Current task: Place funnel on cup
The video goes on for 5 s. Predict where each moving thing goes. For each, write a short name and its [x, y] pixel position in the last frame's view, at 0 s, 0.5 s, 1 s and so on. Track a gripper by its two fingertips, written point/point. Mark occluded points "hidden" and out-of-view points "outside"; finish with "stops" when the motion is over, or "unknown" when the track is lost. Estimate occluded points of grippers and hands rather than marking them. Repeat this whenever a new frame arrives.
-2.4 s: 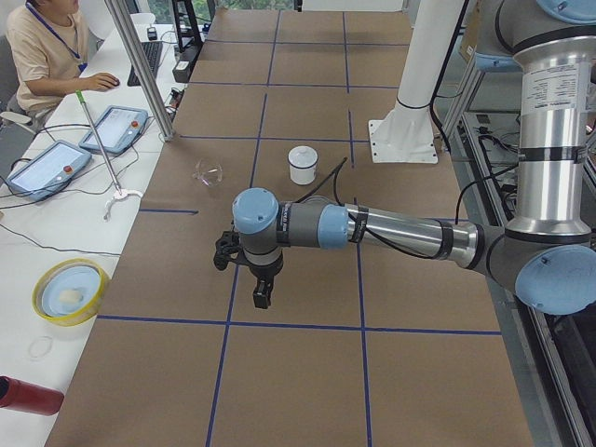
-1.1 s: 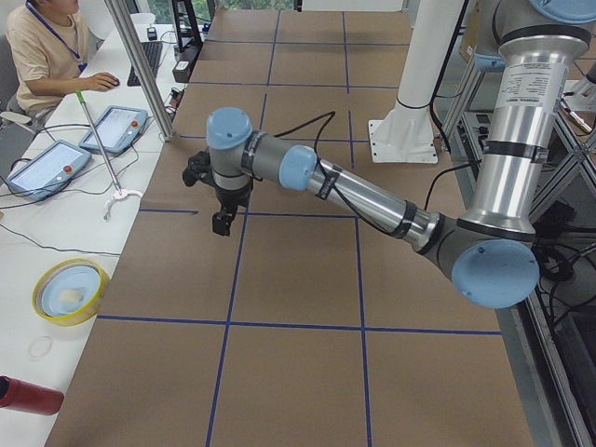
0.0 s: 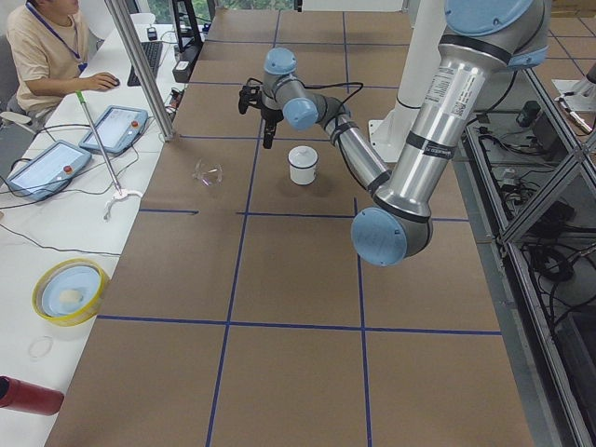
white round lid: [303, 156] [303, 156] [303, 156] [303, 156] [303, 156] [301, 152] [299, 147] [298, 145] [305, 171] [308, 190] [309, 197]
robot's left gripper: [266, 149]/[271, 127] [287, 151]/[288, 133] [295, 156]/[295, 139] [299, 157]/[299, 142] [301, 157]/[301, 143] [301, 156]/[301, 148] [302, 153]/[302, 147] [295, 143]/[297, 136] [303, 168]/[305, 161] [306, 191]/[307, 184] [307, 197]/[308, 190]

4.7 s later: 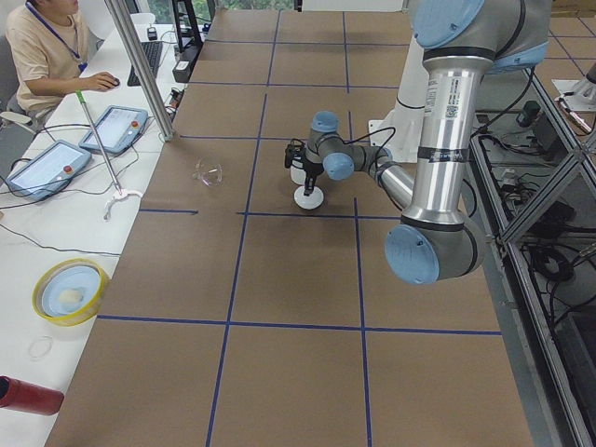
clear glass funnel: [209, 173] [209, 173] [209, 173] [209, 173] [209, 173] [209, 173] [209, 173] [209, 173] [208, 171] [205, 162] [202, 152]
robot's left gripper: [307, 195]/[308, 188] [307, 197]/[308, 190] [307, 198]/[309, 185] [283, 181]/[285, 161] [261, 157]/[253, 135] [233, 152]/[219, 132] [223, 162]/[208, 145] [215, 167]/[202, 152] [209, 170]/[198, 158] [204, 165]/[200, 161] [197, 155]/[196, 154]

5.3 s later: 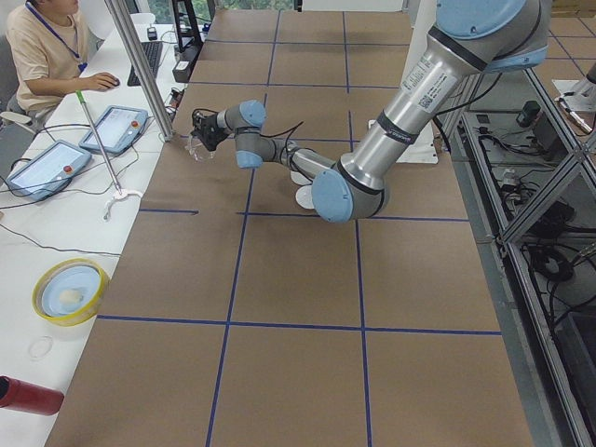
clear glass funnel: [200, 147] [229, 134] [258, 121] [278, 122] [291, 136] [300, 148] [301, 153] stops
robot's left gripper: [195, 135]/[194, 134] [217, 100]/[216, 99] [248, 93]/[248, 92] [279, 115]/[279, 114] [295, 130]/[294, 130] [297, 140]/[297, 140] [299, 144]/[299, 143] [301, 148]/[301, 147] [301, 149]/[300, 145] [290, 151]/[292, 137] [249, 194]/[263, 176]

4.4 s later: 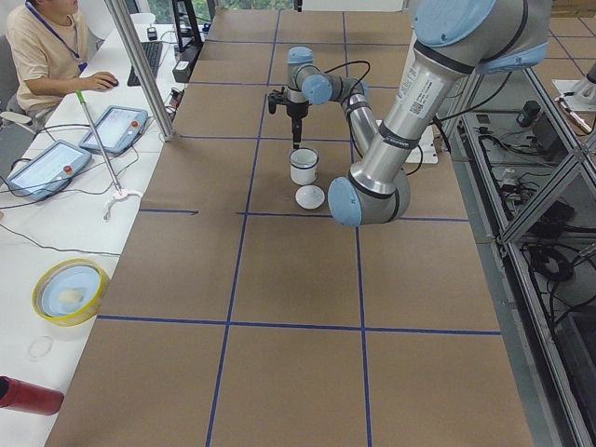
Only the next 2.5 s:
robot's left gripper: [295, 150]/[295, 136] [253, 185]/[266, 167] [242, 276]/[259, 251] [261, 322]/[273, 291] [258, 322]/[270, 290] [256, 318]/[269, 287]

